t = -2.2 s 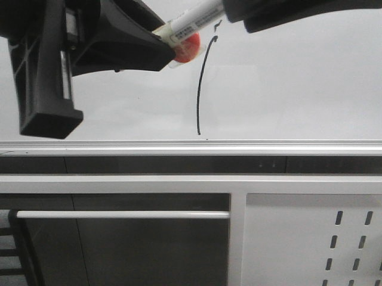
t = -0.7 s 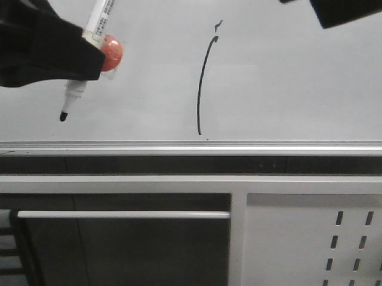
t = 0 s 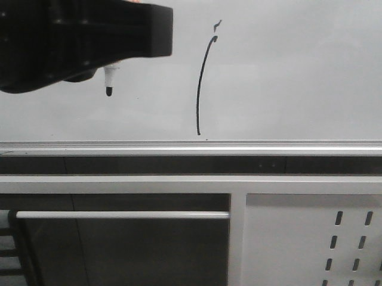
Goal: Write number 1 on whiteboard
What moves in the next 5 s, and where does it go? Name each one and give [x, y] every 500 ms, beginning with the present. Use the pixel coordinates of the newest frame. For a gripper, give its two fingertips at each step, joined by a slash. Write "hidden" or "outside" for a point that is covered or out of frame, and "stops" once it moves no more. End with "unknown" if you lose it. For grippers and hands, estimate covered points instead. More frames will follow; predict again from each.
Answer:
white marker with red magnet: [116, 21] [131, 47] [129, 67] [107, 53] [97, 43] [94, 37] [90, 37] [88, 37] [86, 38] [83, 40] [83, 41]
left gripper: [122, 39]/[98, 39] [141, 69]/[118, 64] [139, 91]/[117, 85] [117, 73]/[96, 70] [108, 62]/[87, 59] [104, 53]/[83, 50] [101, 53]/[79, 50] [99, 52]/[78, 50] [100, 52]/[76, 50] [102, 52]/[71, 51] [115, 55]/[61, 54]

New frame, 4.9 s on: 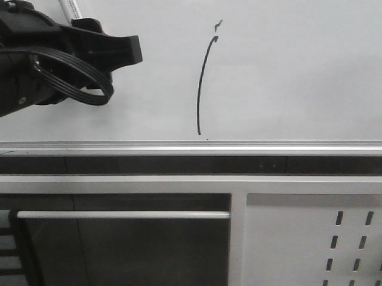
left gripper: [107, 52]/[64, 52] [146, 67]/[45, 64] outside outside outside outside outside outside outside outside outside

